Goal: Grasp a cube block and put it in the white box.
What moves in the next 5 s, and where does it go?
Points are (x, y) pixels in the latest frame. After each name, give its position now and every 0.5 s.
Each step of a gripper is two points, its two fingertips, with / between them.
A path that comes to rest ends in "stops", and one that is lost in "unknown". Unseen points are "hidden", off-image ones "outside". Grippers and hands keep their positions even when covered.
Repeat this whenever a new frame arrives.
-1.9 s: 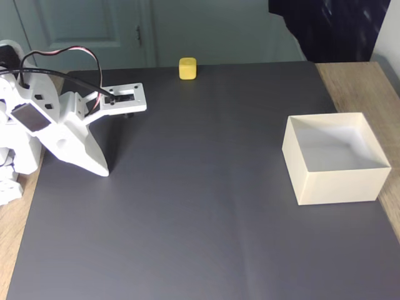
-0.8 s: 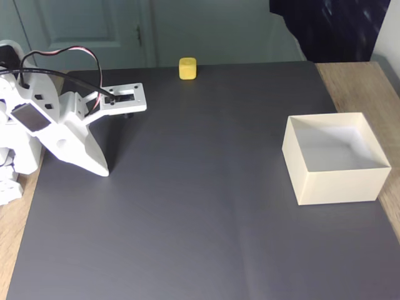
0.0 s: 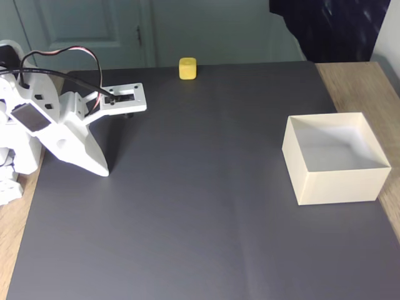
white robot gripper: (107, 174)/(105, 170) (107, 174)/(105, 170) (106, 174)/(104, 170) (115, 160)/(113, 156) (141, 109)/(138, 105) (170, 61)/(168, 59) (190, 61)/(186, 57) (205, 64)/(183, 53) (206, 63)/(177, 51) (203, 64)/(174, 52) (203, 73)/(176, 58)

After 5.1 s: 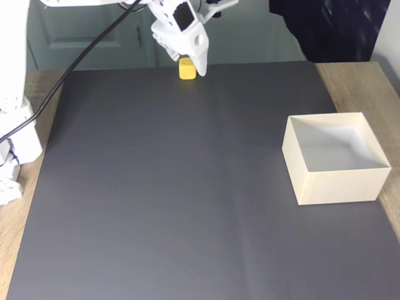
yellow cube: (188, 69) (188, 69) (188, 69) (188, 69) (188, 69) (188, 69) (188, 69) (188, 69) (188, 69) (184, 67) (180, 72)
white robot gripper: (203, 75)/(176, 60) (209, 77)/(182, 63) (205, 77)/(181, 63) (206, 76)/(182, 62) (207, 75)/(183, 62) (209, 74)/(184, 61) (209, 74)/(184, 61) (206, 75)/(181, 62) (202, 76)/(180, 63) (198, 73)/(179, 61) (195, 76)/(177, 62)

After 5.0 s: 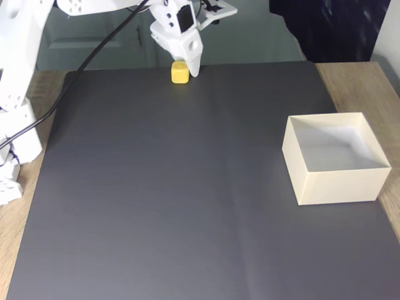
white robot gripper: (195, 76)/(177, 62) (195, 71)/(173, 55) (194, 72)/(171, 55) (192, 78)/(170, 60) (190, 83)/(169, 65) (190, 85)/(170, 67) (192, 84)/(173, 67) (193, 83)/(176, 66) (191, 82)/(172, 66) (188, 82)/(166, 66) (187, 84)/(167, 68)

